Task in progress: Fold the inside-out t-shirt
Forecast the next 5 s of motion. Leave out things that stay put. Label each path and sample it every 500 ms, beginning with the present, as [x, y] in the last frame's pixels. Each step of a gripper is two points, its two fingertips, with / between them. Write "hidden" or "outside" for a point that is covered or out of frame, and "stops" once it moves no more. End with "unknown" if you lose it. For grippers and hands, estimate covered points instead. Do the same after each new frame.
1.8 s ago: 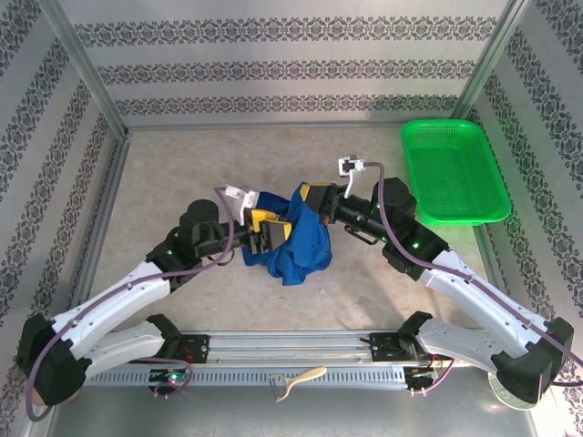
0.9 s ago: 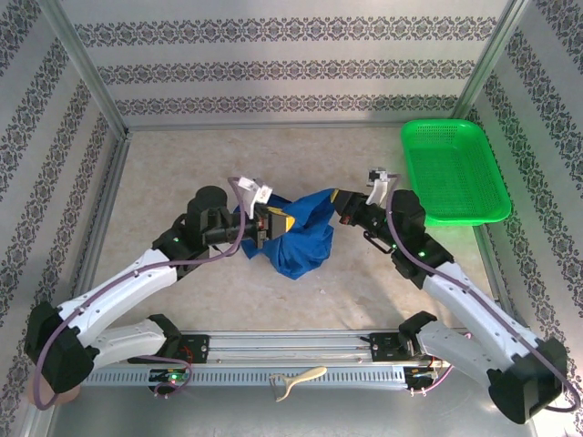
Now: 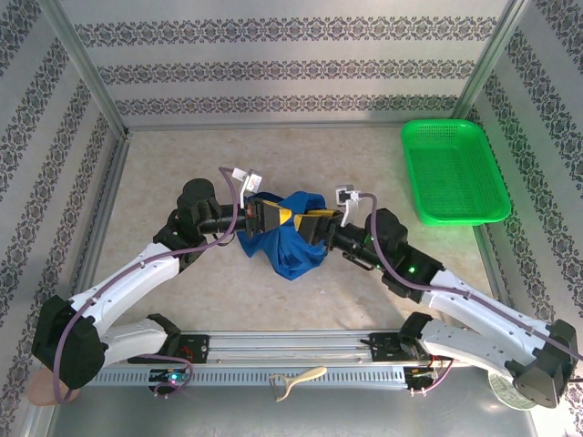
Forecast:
blue t-shirt: [288, 233] [290, 229] [301, 214] [300, 221] [287, 213] [293, 225] [291, 216] [310, 199] [304, 222] [299, 245] [299, 247]
robot's left gripper: [290, 213]/[290, 213] [286, 208]/[290, 214] [286, 217]/[299, 231] [278, 202]/[278, 202] [265, 152]/[274, 157] [278, 226]/[295, 240] [304, 238]/[321, 250] [272, 179]/[272, 180] [266, 170]/[266, 171] [238, 151]/[259, 148] [215, 213]/[238, 207]
robot's right gripper: [296, 217]/[308, 214] [296, 186]/[296, 186] [298, 153]/[298, 153] [331, 155]/[331, 155] [336, 138]/[336, 138] [309, 168]/[309, 168] [309, 161]/[309, 161] [384, 132]/[384, 132] [367, 120]/[367, 119] [324, 155]/[341, 157] [273, 230]/[290, 226]

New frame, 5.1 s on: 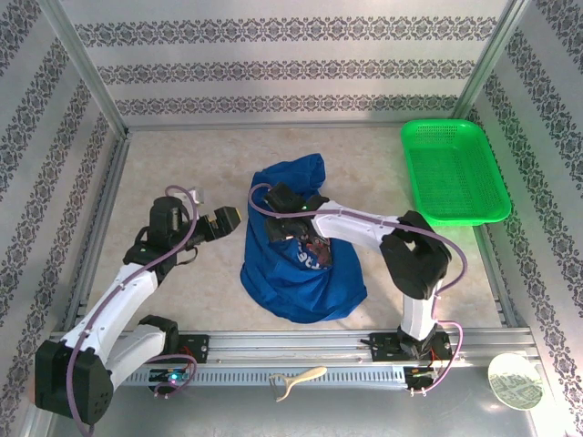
robot's left gripper: [217, 222]/[239, 215] [243, 257]/[267, 254] [227, 229]/[255, 228] [239, 221]/[269, 224] [278, 214]/[294, 219] [294, 175]/[294, 175] [297, 179]/[297, 179] [298, 181]/[298, 181] [256, 154]/[264, 149] [272, 202]/[291, 202] [268, 200]/[290, 200]
robot's right gripper: [274, 230]/[286, 227] [304, 169]/[304, 169] [335, 215]/[347, 220] [308, 218]/[326, 220] [325, 227]/[325, 227] [333, 205]/[333, 205] [303, 195]/[322, 195] [297, 209]/[305, 209] [302, 189]/[303, 189] stops

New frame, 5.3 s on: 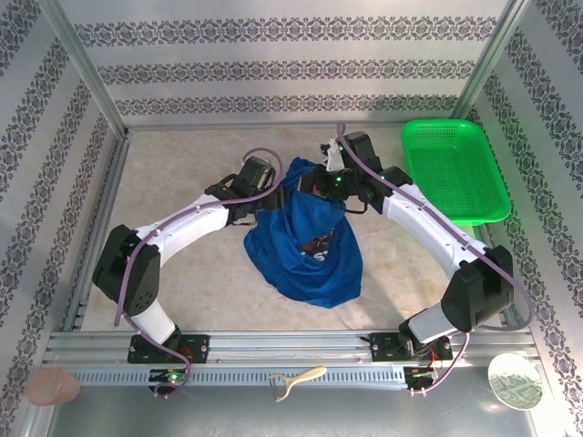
blue t-shirt: [306, 239] [307, 241] [308, 242] [308, 237] [310, 231] [307, 231] [302, 227] [297, 223] stops
robot's left gripper: [261, 196]/[280, 196] [275, 195]/[299, 196] [303, 204]/[304, 204] [292, 178]/[292, 178] [297, 180]/[297, 180] [296, 174]/[296, 174] [295, 170]/[295, 170] [266, 155]/[266, 155] [252, 169]/[262, 165] [289, 178]/[298, 178] [294, 193]/[306, 192]
robot's right gripper: [299, 188]/[299, 188] [296, 170]/[297, 170] [302, 166]/[302, 166] [320, 180]/[328, 186] [332, 182]/[347, 190] [314, 196]/[332, 202] [296, 193]/[301, 195] [305, 174]/[306, 175] [307, 177]/[307, 178] stops

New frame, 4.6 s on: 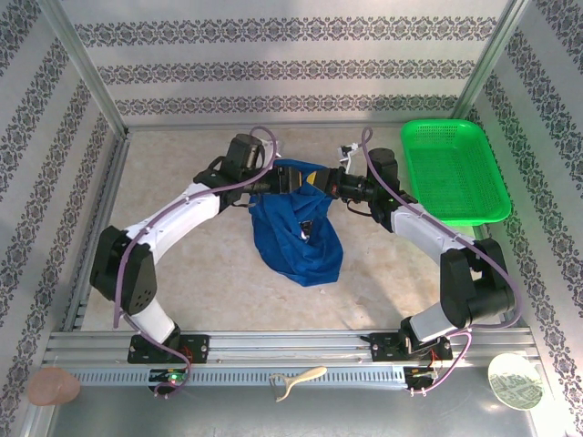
blue t-shirt: [294, 221] [294, 224] [295, 217] [296, 208] [298, 208] [301, 209] [301, 211] [300, 213] [301, 214] [300, 214] [295, 216]
robot's left gripper: [290, 181]/[300, 181] [296, 192]/[308, 191] [304, 167]/[304, 167] [302, 134]/[302, 134] [302, 134]/[302, 134] [276, 147]/[280, 136] [288, 141]/[304, 143] [288, 153]/[307, 159] [314, 158]/[324, 163] [297, 156]/[297, 156] [290, 158]/[290, 158]
robot's right gripper: [308, 179]/[309, 179] [310, 180]/[310, 180] [329, 174]/[336, 183] [332, 148]/[343, 155] [309, 153]/[312, 154] [334, 132]/[335, 132] [326, 138]/[326, 138] [324, 146]/[324, 146] [327, 152]/[327, 152] [345, 173]/[353, 179] [318, 168]/[337, 174]

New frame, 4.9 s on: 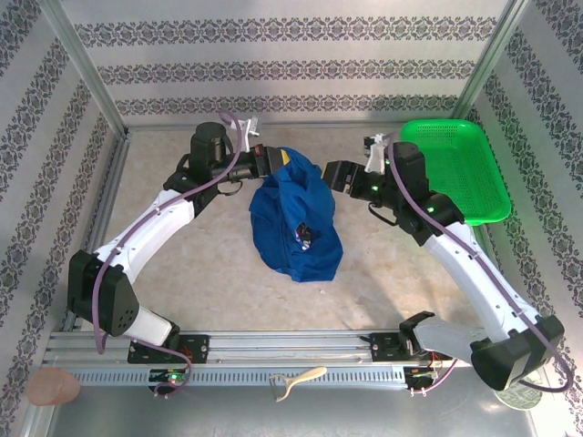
robot's left gripper: [289, 157]/[289, 157] [295, 158]/[295, 158] [272, 141]/[273, 141] [277, 154]/[284, 148] [298, 131]/[303, 127] [307, 136]/[313, 132] [307, 136]/[313, 131] [317, 117]/[317, 117] [306, 103]/[306, 103] [328, 121]/[328, 121] [298, 139]/[310, 134]
robot's right gripper: [326, 170]/[343, 175] [300, 172]/[317, 178] [319, 155]/[319, 155] [315, 135]/[315, 136] [320, 137]/[320, 137] [320, 140]/[320, 140] [320, 141]/[320, 141] [326, 145]/[327, 152] [332, 144]/[342, 151] [311, 163]/[311, 163] [332, 174]/[332, 174]

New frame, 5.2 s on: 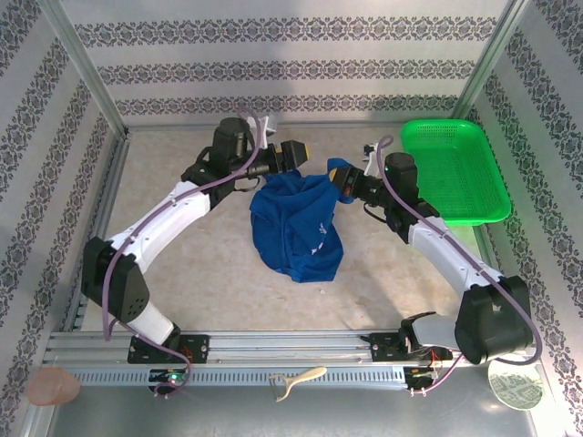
blue t-shirt: [300, 222] [299, 224] [298, 224] [295, 226] [286, 232] stops
robot's left gripper: [294, 157]/[309, 153] [295, 197]/[309, 192] [306, 183]/[324, 182] [291, 251]/[308, 253] [281, 251]/[298, 254] [280, 250]/[297, 253] [261, 249]/[277, 252] [264, 216]/[282, 219] [303, 226]/[322, 235] [288, 209]/[288, 209] [293, 199]/[293, 199]
robot's right gripper: [331, 174]/[331, 174] [318, 182]/[327, 186] [359, 184]/[372, 192] [337, 212]/[350, 220] [318, 228]/[331, 234] [317, 237]/[320, 238] [330, 202]/[330, 202] [329, 209]/[329, 209] [328, 209]/[328, 209] [328, 208]/[328, 208] [320, 207]/[332, 214]

